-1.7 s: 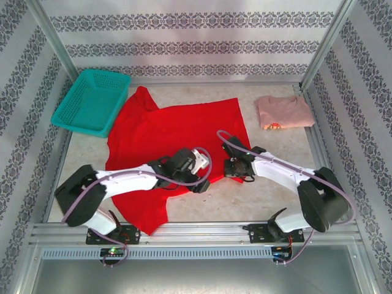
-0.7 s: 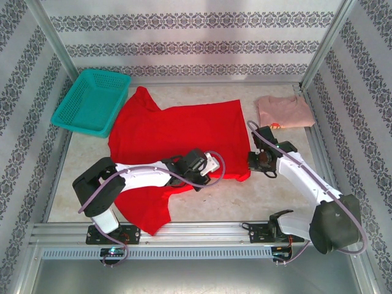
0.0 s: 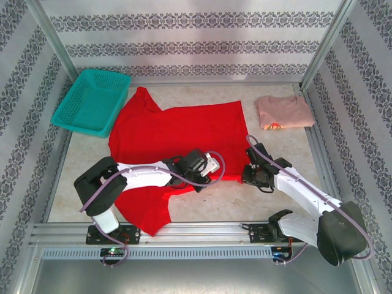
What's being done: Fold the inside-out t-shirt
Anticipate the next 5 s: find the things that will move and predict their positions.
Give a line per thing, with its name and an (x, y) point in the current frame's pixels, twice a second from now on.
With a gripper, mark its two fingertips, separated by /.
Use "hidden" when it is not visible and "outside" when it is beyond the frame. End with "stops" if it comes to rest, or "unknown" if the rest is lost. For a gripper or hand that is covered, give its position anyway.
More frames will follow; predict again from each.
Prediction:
robot's right gripper: (246, 178)/(252, 180) (265, 163)/(265, 163) (267, 156)/(276, 157) (232, 181)/(243, 180) (245, 173)/(248, 173) (258, 164)/(259, 164) (272, 151)/(282, 154) (230, 176)/(239, 175) (230, 176)/(239, 174) (242, 171)/(244, 171) (242, 172)/(242, 172)

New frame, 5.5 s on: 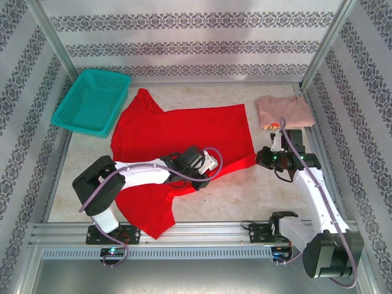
red t-shirt: (173, 154) (173, 155) (173, 156) (173, 155) (174, 153) (181, 133) (188, 115) (184, 126) (180, 138) (175, 137) (174, 137)
robot's left gripper: (208, 182)/(208, 182) (183, 178)/(195, 186) (150, 223)/(167, 232) (150, 222)/(164, 231) (157, 218)/(157, 218) (145, 152)/(146, 152) (75, 72)/(76, 72) (91, 39)/(92, 39) (140, 66)/(145, 67) (136, 79)/(153, 79) (142, 149)/(158, 145)
robot's right gripper: (257, 158)/(258, 158) (254, 158)/(255, 158) (252, 154)/(252, 154) (251, 154)/(252, 154) (251, 154)/(252, 154) (260, 135)/(260, 135) (293, 87)/(294, 87) (321, 80)/(321, 80) (256, 77)/(260, 78) (241, 104)/(253, 105) (241, 175)/(253, 177)

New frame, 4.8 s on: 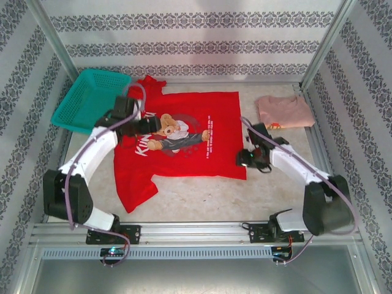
red t-shirt: (174, 137) (174, 137) (176, 137) (187, 136) (187, 136) (187, 136) (187, 136) (191, 123) (187, 117) (189, 141) (184, 151)
robot's left gripper: (142, 129)/(158, 125) (143, 151)/(159, 146) (149, 155)/(165, 152) (147, 188)/(162, 187) (151, 216)/(163, 219) (154, 211)/(164, 215) (157, 213)/(161, 214) (157, 178)/(158, 179) (91, 86)/(92, 86) (69, 44)/(70, 44) (134, 69)/(136, 69)
robot's right gripper: (239, 162)/(251, 163) (239, 176)/(248, 178) (248, 172)/(248, 172) (265, 161)/(266, 161) (263, 159)/(264, 159) (263, 159)/(263, 159) (263, 159)/(263, 159) (265, 149)/(266, 149) (294, 102)/(294, 102) (328, 98)/(329, 98) (255, 87)/(256, 87)

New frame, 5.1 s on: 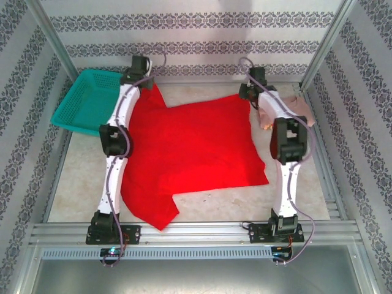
red t-shirt: (183, 152) (178, 136) (178, 133) (179, 132) (180, 132) stops
robot's left gripper: (139, 78)/(147, 80) (136, 84)/(154, 83) (159, 174)/(176, 177) (154, 198)/(167, 203) (159, 192)/(161, 192) (154, 203)/(165, 206) (152, 198)/(167, 200) (145, 187)/(159, 182) (146, 186)/(160, 182) (147, 187)/(161, 183) (153, 196)/(167, 195)
robot's right gripper: (244, 91)/(250, 93) (232, 113)/(243, 115) (253, 146)/(263, 150) (254, 150)/(260, 153) (262, 146)/(262, 146) (266, 141)/(271, 143) (204, 172)/(213, 171) (177, 190)/(185, 187) (182, 195)/(186, 193) (188, 193)/(188, 193) (195, 190)/(195, 189)

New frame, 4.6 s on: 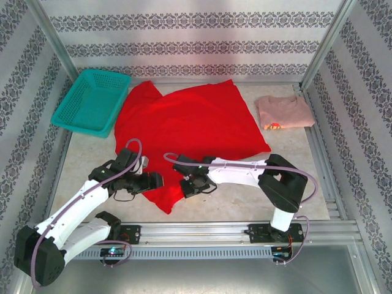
robot's left gripper: (148, 188)/(162, 184) (153, 197)/(167, 196) (150, 197)/(165, 196) (158, 193)/(174, 197) (174, 205)/(184, 213) (175, 205)/(182, 211) (177, 206)/(177, 206) (163, 200)/(163, 200) (162, 196)/(162, 197) stops
robot's right gripper: (190, 192)/(190, 192) (196, 190)/(196, 189) (199, 184)/(199, 184) (199, 183)/(201, 182) (199, 181)/(201, 181) (200, 181)/(200, 180) (199, 181)/(201, 181) (219, 159)/(227, 161) (269, 150)/(277, 156) (266, 147)/(272, 152) (269, 150)/(270, 150)

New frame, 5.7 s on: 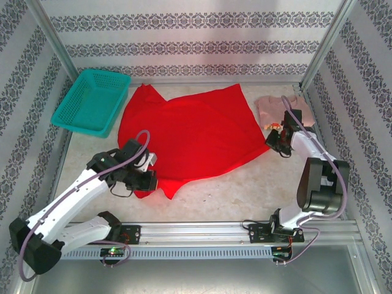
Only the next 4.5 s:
red t-shirt: (186, 137) (184, 133) (184, 131) (185, 130) (185, 129) stops
robot's left gripper: (155, 187)/(155, 187) (149, 158)/(149, 158) (148, 143)/(148, 143) (147, 134)/(147, 134) (144, 131)/(144, 131) (142, 131)/(142, 131) (139, 130)/(139, 130) (138, 129)/(138, 129) (138, 130)/(138, 130) (135, 129)/(136, 128)
robot's right gripper: (271, 145)/(271, 146) (262, 131)/(263, 131) (260, 131)/(261, 131) (261, 131)/(261, 131) (261, 128)/(261, 129) (259, 126)/(260, 127) (258, 125)/(258, 125) (257, 123)/(257, 123) (256, 122)/(257, 123) (253, 115)/(258, 117)

